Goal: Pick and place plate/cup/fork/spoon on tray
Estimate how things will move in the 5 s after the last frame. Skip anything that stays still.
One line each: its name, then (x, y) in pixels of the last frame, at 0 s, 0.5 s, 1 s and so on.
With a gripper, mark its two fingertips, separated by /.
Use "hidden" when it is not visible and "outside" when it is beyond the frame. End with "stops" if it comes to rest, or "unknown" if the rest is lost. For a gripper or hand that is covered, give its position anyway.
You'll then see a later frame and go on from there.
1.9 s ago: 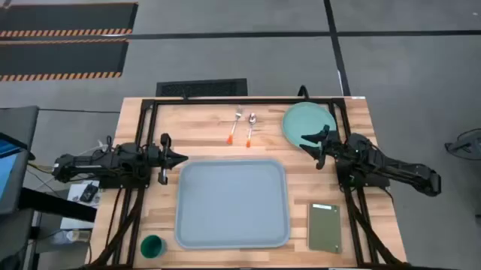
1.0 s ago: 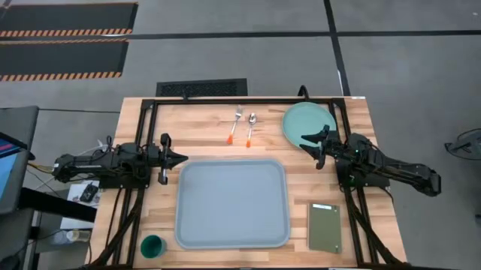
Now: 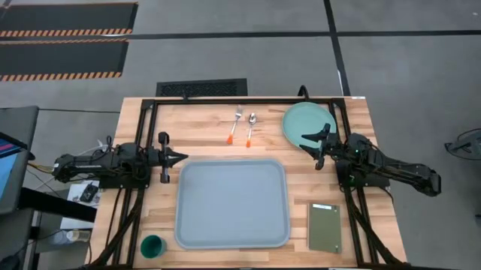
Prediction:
robot's left gripper: (188, 157)/(188, 157) (188, 157)/(188, 157) (188, 154)/(188, 154) (186, 145)/(186, 145) (183, 140)/(184, 143) (176, 128)/(177, 136) (177, 124)/(181, 132) (184, 123)/(190, 132) stops
robot's right gripper: (299, 146)/(301, 136) (299, 146)/(301, 136) (299, 145)/(301, 137) (303, 134)/(304, 129) (305, 131)/(306, 126) (312, 109)/(321, 106) (304, 119)/(315, 112) (258, 127)/(269, 123) (249, 133)/(260, 131) (246, 131)/(257, 128) (245, 135)/(256, 134)

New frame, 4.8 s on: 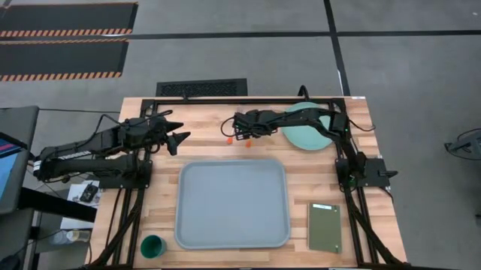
spoon with orange handle: (250, 130) (252, 130) (253, 130) (258, 154) (263, 184) hidden hidden hidden hidden hidden (265, 203)
robot's left gripper: (184, 124)/(190, 133) (184, 124)/(190, 133) (184, 124)/(190, 133) (184, 123)/(190, 131) (185, 123)/(191, 130) (191, 131)/(197, 138) stops
robot's right gripper: (246, 134)/(257, 132) (248, 135)/(253, 134) (251, 135)/(251, 135) (253, 140)/(253, 140) (259, 182)/(259, 182) (278, 214)/(278, 214) (281, 199)/(281, 199) (278, 203)/(278, 203) (275, 200)/(275, 200) (271, 203)/(272, 202) (260, 204)/(266, 201)

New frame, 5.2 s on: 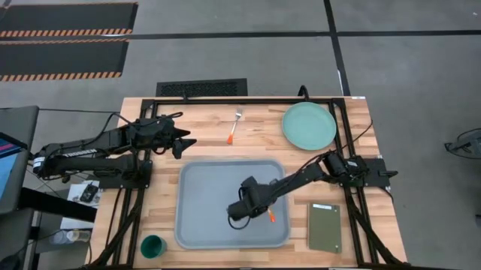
robot's right gripper: (256, 196)/(263, 191) (251, 184)/(257, 178) (253, 183)/(259, 178) (259, 182)/(264, 177) (256, 184)/(261, 179) (251, 202)/(256, 198) (256, 206)/(260, 202) (259, 206)/(263, 202) (258, 210)/(262, 206) (260, 209)/(264, 206) (253, 199)/(257, 195)

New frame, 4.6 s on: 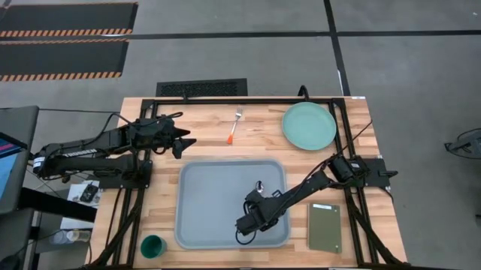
robot's right gripper: (260, 209)/(264, 206) (253, 187)/(257, 183) (277, 126)/(282, 123) (247, 119)/(253, 118) (230, 126)/(238, 124) (228, 132)/(235, 131) (230, 131)/(235, 130) (221, 133)/(228, 133) (233, 139)/(239, 138) stops

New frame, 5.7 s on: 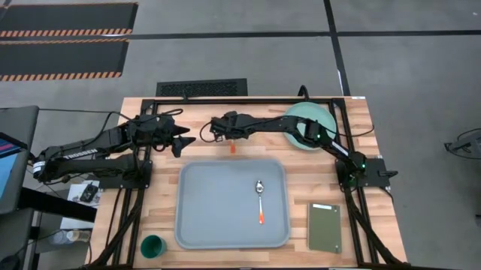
fork with orange handle: (232, 133) (232, 133) (233, 133) (239, 148) (249, 178) (251, 194) (250, 198) stops
robot's right gripper: (229, 133)/(234, 131) (229, 138)/(234, 137) (230, 136)/(231, 136) (236, 138)/(237, 138) (250, 182)/(250, 182) (246, 198)/(247, 198) (249, 199)/(250, 199) (249, 200)/(250, 200) stops

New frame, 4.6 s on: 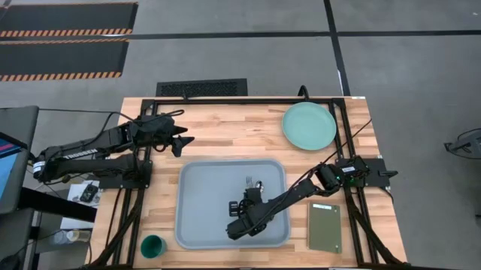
dark green cup: (153, 246) (153, 246) (153, 246) (153, 246) (153, 246) (153, 246) (153, 246) (153, 246) (159, 246) (168, 247) (168, 247)
robot's left gripper: (188, 130)/(194, 138) (188, 130)/(194, 138) (188, 130)/(194, 138) (188, 129)/(194, 137) (189, 132)/(195, 139) (182, 174)/(180, 182) (161, 205)/(160, 213) (149, 217)/(148, 228) (147, 225)/(147, 238) (152, 229)/(152, 241) (156, 232)/(155, 245)
robot's right gripper: (248, 202)/(251, 202) (247, 202)/(253, 201) (250, 198)/(258, 197) (251, 160)/(259, 156) (286, 106)/(294, 103) (312, 130)/(319, 129) (306, 145)/(312, 145) (298, 147)/(304, 146) (297, 146)/(302, 145) (294, 149)/(300, 148) (287, 158)/(293, 157)

